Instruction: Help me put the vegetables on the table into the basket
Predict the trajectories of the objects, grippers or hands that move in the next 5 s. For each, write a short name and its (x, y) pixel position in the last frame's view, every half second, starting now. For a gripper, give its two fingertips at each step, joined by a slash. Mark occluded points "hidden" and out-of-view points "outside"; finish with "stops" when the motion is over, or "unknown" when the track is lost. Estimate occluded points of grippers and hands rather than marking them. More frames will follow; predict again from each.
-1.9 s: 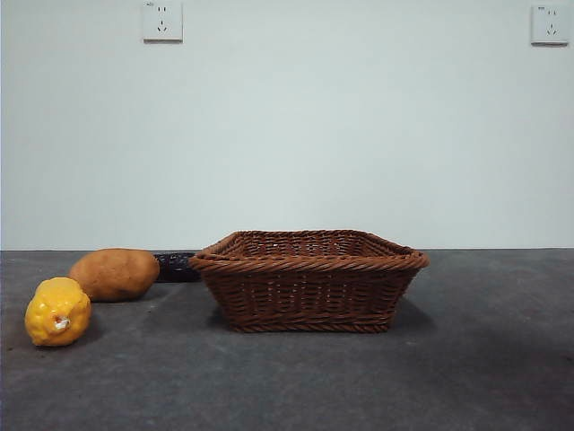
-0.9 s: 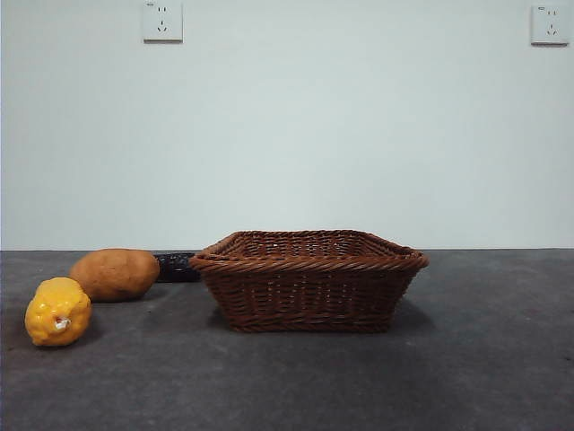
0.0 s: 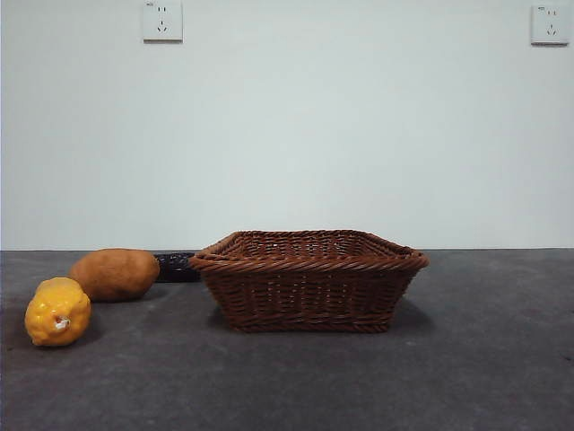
brown wicker basket: (309, 280) (309, 280) (309, 280) (309, 280) (309, 280) (323, 270) (376, 164) (406, 107) (404, 107) (407, 109) (409, 135)
yellow corn cob: (57, 312) (57, 312) (57, 312) (57, 312) (57, 312) (57, 312) (57, 312) (57, 312) (57, 312) (54, 280) (53, 194)
left gripper: outside outside outside outside outside (25, 17)/(0, 49) (52, 103)/(0, 134) (99, 216)/(10, 250) (119, 285)/(12, 313) (109, 272)/(25, 288) (100, 189)/(46, 194)
right gripper: outside outside (472, 9)/(542, 78) (358, 159)/(424, 190) (355, 243)/(403, 260) (363, 248)/(383, 254) (399, 134)/(409, 136) (422, 74)/(432, 76) (420, 73)/(430, 75) (423, 75)/(433, 77) (424, 99)/(434, 101)

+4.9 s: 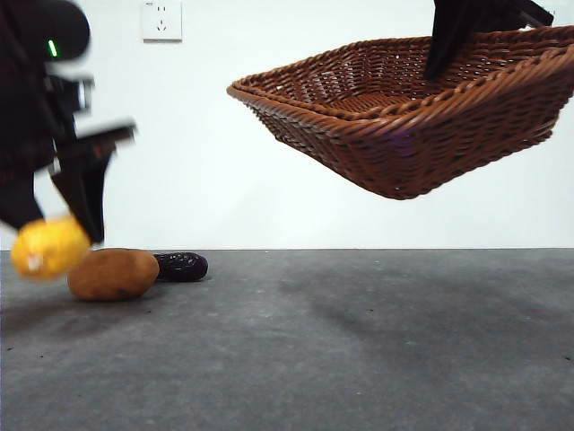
brown wicker basket: (413, 112) (402, 191) (357, 218) (334, 220) (360, 213) (387, 202) (387, 196) (393, 197) (395, 207) (345, 226) (345, 226)
yellow corn cob: (51, 247) (57, 61) (235, 125) (302, 175) (350, 205) (389, 202) (398, 198) (408, 201) (412, 210) (345, 225) (336, 225)
brown potato: (114, 275) (114, 275) (114, 275) (114, 275) (114, 275) (114, 275) (114, 275) (113, 236) (120, 140) (238, 68) (306, 176)
left gripper: (97, 242)/(40, 246) (109, 57)/(59, 63) (289, 129)/(237, 133) (356, 179)/(297, 176) (257, 154)/(207, 154) (114, 158)/(95, 147) (124, 250)/(118, 241) (131, 243)/(126, 233) (144, 147)/(134, 141) (267, 73)/(236, 76) (337, 187)/(298, 186)
right gripper: (428, 78)/(438, 80) (413, 151)/(424, 153) (369, 171)/(379, 173) (353, 171)/(363, 173) (375, 170)/(386, 172) (396, 165)/(407, 167) (398, 160)/(409, 162) (405, 161)/(416, 163) (408, 168)/(419, 169) (361, 185)/(372, 187) (366, 187)/(377, 189)

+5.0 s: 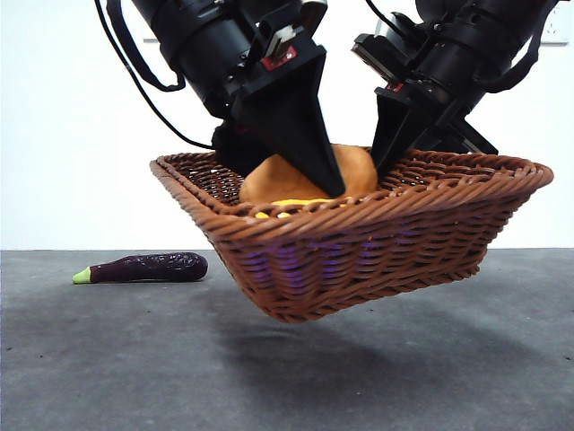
brown wicker basket: (345, 226) (349, 224) (403, 202) (420, 184) (420, 183) (420, 191) (376, 211) (352, 209) (336, 249) (327, 248) (362, 229)
yellow corn cob: (336, 224) (340, 220) (398, 192) (423, 179) (424, 178) (426, 186) (381, 202) (363, 190) (352, 227) (342, 226) (372, 212)
brown potato: (309, 183) (314, 194) (372, 173) (398, 156) (401, 153) (401, 161) (347, 173) hidden hidden hidden hidden
purple eggplant: (143, 268) (143, 268) (143, 268) (143, 268) (143, 266) (136, 222) (180, 49) (213, 106) (253, 120) hidden hidden
left gripper: (339, 194)/(300, 193) (319, 89)/(278, 126) (148, 167)/(143, 162) (173, 239)/(156, 231) (169, 274)/(161, 266) (156, 229)/(152, 223) (192, 52)/(189, 49) (241, 120)/(242, 112) (289, 163)/(287, 154) (299, 145)/(295, 157) outside
right gripper: (367, 187)/(378, 189) (371, 186)/(382, 187) (426, 171)/(436, 173) (446, 150)/(456, 152) (448, 150)/(458, 151) (447, 157)/(457, 159) (401, 171)/(412, 173) (382, 181)/(392, 183) (377, 209)/(387, 211) (371, 207)/(382, 209) (400, 191)/(410, 192)

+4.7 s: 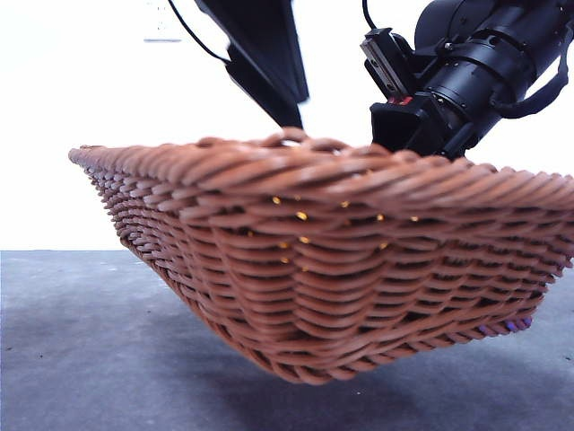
brown wicker basket: (327, 250) (392, 211) (450, 199) (476, 273) (478, 290) stops
yellow corn cob: (343, 227) (398, 199) (447, 196) (471, 272) hidden hidden hidden hidden hidden hidden hidden
brown potato: hidden hidden (405, 175) (441, 253) (446, 268) stops
purple eggplant: hidden hidden (431, 175) (467, 254) (468, 273) stops
right gripper: (371, 207)/(382, 209) (425, 176)/(435, 178) (475, 169)/(484, 171) (505, 245)/(515, 247) (507, 261)/(531, 268) (507, 154)/(557, 176) outside outside outside outside outside

